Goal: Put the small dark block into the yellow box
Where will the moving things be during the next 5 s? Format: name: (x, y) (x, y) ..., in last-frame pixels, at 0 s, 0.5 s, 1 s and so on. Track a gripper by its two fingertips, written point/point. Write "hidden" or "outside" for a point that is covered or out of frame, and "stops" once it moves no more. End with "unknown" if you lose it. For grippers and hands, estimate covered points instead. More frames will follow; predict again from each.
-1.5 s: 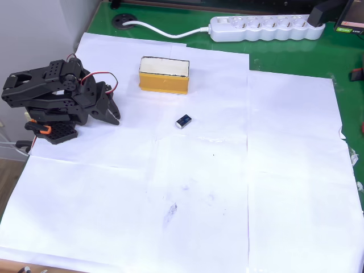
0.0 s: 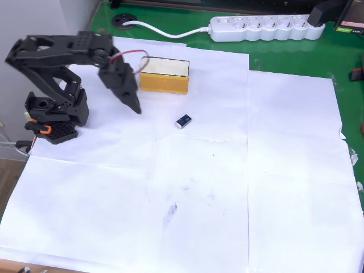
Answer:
small dark block: (184, 121) (184, 121) (184, 121) (184, 121) (184, 121) (185, 123) (185, 124) (186, 126) (187, 128) (192, 101) (163, 46)
black robot gripper: (140, 113)/(140, 110) (171, 118)/(171, 109) (186, 127)/(184, 114) (188, 130)/(186, 116) (189, 134)/(187, 118) (190, 133)/(188, 120) (190, 133)/(188, 121) (191, 133)/(188, 123) (191, 133)/(189, 125) (195, 106)/(192, 99) (166, 50)/(163, 44)

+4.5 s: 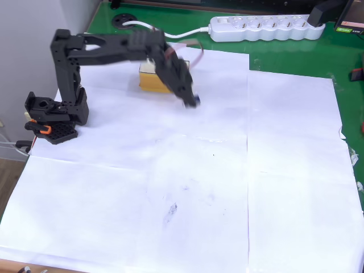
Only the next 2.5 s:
small dark block: (192, 101) (163, 46) (163, 55) (162, 60) hidden hidden
black robot gripper: (195, 106)/(192, 99) (166, 50)/(163, 44) (167, 59)/(163, 53) (166, 65)/(161, 57) (170, 65)/(160, 55) (172, 55)/(162, 46)

